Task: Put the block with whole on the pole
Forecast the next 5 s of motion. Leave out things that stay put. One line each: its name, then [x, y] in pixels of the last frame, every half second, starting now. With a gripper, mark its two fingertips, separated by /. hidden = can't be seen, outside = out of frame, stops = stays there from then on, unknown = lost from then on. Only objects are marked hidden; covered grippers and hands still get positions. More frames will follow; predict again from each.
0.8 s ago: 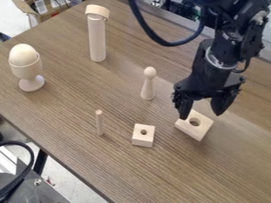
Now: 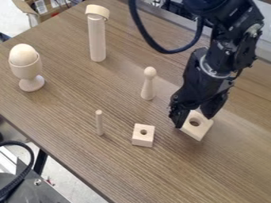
rectangular wooden block with large hole: [194, 125] [193, 125] [192, 125] [191, 125] [188, 125] [194, 100] [198, 81] [186, 70] [174, 68] [162, 66] [158, 66]
black robot gripper: [178, 128]/[209, 119] [181, 133]/[210, 121] [183, 139]/[211, 124] [185, 143]/[212, 126] [184, 146]/[210, 129] [187, 121]/[215, 109] [191, 101]/[220, 91] [179, 91]/[209, 79] [167, 89]/[196, 75] [156, 86]/[184, 71] [151, 86]/[179, 71]

